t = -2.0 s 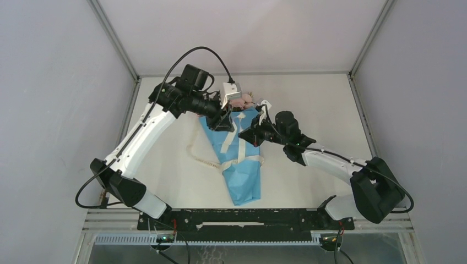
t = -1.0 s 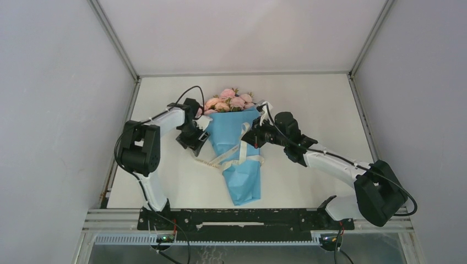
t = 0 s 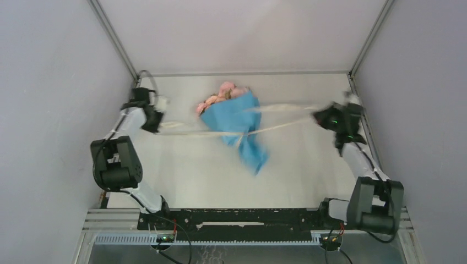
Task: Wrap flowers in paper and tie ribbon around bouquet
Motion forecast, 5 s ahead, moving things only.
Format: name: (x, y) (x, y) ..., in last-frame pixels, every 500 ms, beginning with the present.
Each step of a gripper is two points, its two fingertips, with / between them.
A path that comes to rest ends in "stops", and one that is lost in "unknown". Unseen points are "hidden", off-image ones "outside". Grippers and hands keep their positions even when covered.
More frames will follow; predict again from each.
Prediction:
pink bouquet in blue paper: (233, 123) (226, 131) stops
cream ribbon: (242, 128) (230, 155) (232, 149) (234, 144) (226, 146) (222, 144) (238, 148) (239, 149) (239, 149) (240, 150) (247, 153)
robot's left gripper: (156, 133)/(156, 133) (127, 151)/(127, 151) (145, 122)/(145, 122) (136, 116)/(136, 116) (182, 118)/(182, 118) (183, 123)/(183, 123) (186, 124)/(186, 124) (183, 128)/(183, 128) (181, 130)/(181, 130) (182, 129)/(182, 129) (182, 155)/(187, 172)
robot's right gripper: (306, 115)/(306, 115) (322, 155)/(322, 155) (299, 124)/(299, 124) (309, 131)/(309, 131) (280, 144)/(298, 143) (239, 136)/(253, 126) (311, 133)/(329, 140) (235, 160)/(244, 141) (201, 157)/(206, 141) (198, 155)/(201, 145) (209, 139)/(209, 139)

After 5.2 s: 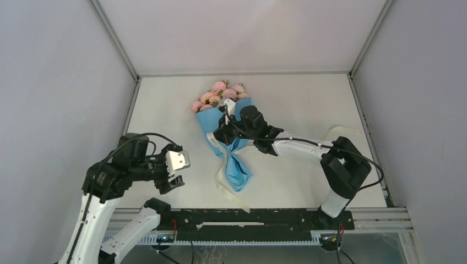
cream ribbon: (250, 155) (252, 156) (253, 156) (254, 157) (255, 158) (254, 158) (250, 158) (233, 157) (224, 160) (227, 167) (227, 168)
robot's left gripper: (180, 163)/(185, 182) (210, 147)/(219, 158) (221, 140)/(224, 149) (227, 147)/(227, 147) (223, 151)/(223, 151) (222, 152)/(222, 152) (222, 152)/(222, 152) (221, 153)/(221, 153) (221, 156)/(221, 156) stops
robot's right gripper: (211, 136)/(211, 136) (217, 138)/(217, 138) (219, 138)/(219, 138) (218, 140)/(218, 140) (304, 123)/(318, 127) (315, 139)/(329, 145) (325, 131)/(325, 131) (236, 113)/(236, 113) (188, 120)/(188, 120) (208, 128)/(220, 120) (218, 164)/(216, 146)

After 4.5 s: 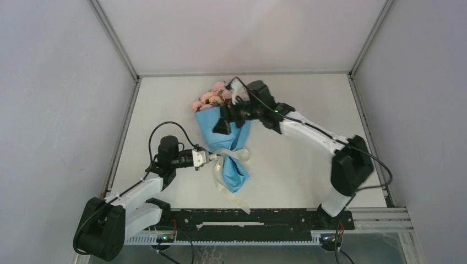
cream ribbon: (227, 168) (227, 168) (227, 169) (227, 169) (227, 169) (227, 168) (230, 167) (235, 172) (240, 173) (245, 175) (247, 176)
robot's left gripper: (221, 156)/(221, 156) (221, 158)/(221, 158) (221, 160)/(221, 160) (197, 138)/(195, 154) (186, 155)/(183, 162) (189, 159)/(189, 159) (232, 174)/(232, 174) (273, 180)/(273, 180) (272, 170)/(268, 188) (237, 146)/(239, 167) (211, 144)/(219, 155)
robot's right gripper: (213, 130)/(224, 121) (218, 164)/(216, 147) (212, 157)/(212, 157) (217, 151)/(217, 151) (217, 152)/(217, 152) (217, 144)/(217, 144) (221, 134)/(221, 134) (222, 134)/(222, 134) (225, 136)/(225, 136) (223, 141)/(223, 141) (219, 146)/(219, 146)

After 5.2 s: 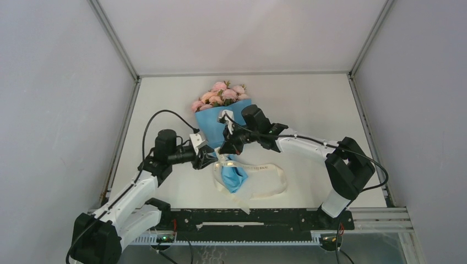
robot's left gripper: (215, 151)/(218, 159) (216, 151)/(218, 157) (217, 156)/(217, 156) (214, 152)/(214, 152) (213, 149)/(213, 149) (205, 144)/(207, 151) (202, 156)/(201, 167) (224, 155)/(223, 165) (225, 154)/(225, 154) stops
robot's right gripper: (219, 152)/(219, 152) (218, 155)/(218, 155) (218, 155)/(218, 154) (225, 149)/(228, 140) (228, 152)/(228, 152) (228, 148)/(228, 148) (228, 149)/(228, 149) (227, 148)/(227, 148) (228, 147)/(228, 147) (228, 151)/(229, 151) (230, 140)/(231, 140)

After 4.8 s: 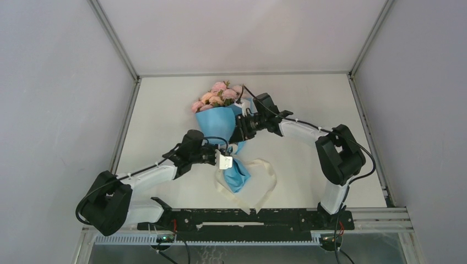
robot's left gripper: (225, 150)/(225, 150) (227, 152)/(227, 152) (227, 152)/(227, 152) (229, 161)/(229, 161) (232, 161)/(232, 161) (234, 161)/(234, 162) (234, 160)/(234, 162) (234, 160)/(233, 162) (218, 156)/(214, 176) (216, 154)/(213, 168) (215, 162)/(215, 162)
robot's right gripper: (229, 142)/(232, 141) (227, 137)/(227, 137) (230, 146)/(230, 146) (234, 151)/(234, 151) (236, 156)/(236, 156) (236, 162)/(237, 161) (235, 161)/(237, 160) (236, 162)/(236, 162) (236, 161)/(236, 161) (236, 160)/(236, 160) (237, 157)/(237, 157)

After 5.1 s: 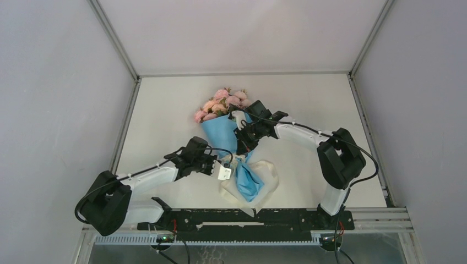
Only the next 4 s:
cream ribbon: (247, 179) (246, 177) (242, 173) (234, 173) (234, 171) (234, 168) (234, 167) stops
robot's left gripper: (215, 162)/(215, 162) (209, 164)/(209, 164) (203, 161)/(203, 161) (194, 158)/(194, 158) (195, 161)/(195, 161) (195, 158)/(195, 158) (197, 156)/(197, 156) (196, 157)/(196, 157) (191, 150)/(187, 164)
robot's right gripper: (238, 154)/(238, 154) (251, 151)/(251, 151) (278, 157)/(278, 157) (261, 156)/(265, 156) (247, 161)/(252, 159) (253, 159)/(253, 159) (266, 161)/(266, 161) (271, 160)/(271, 160) (272, 159)/(272, 159)

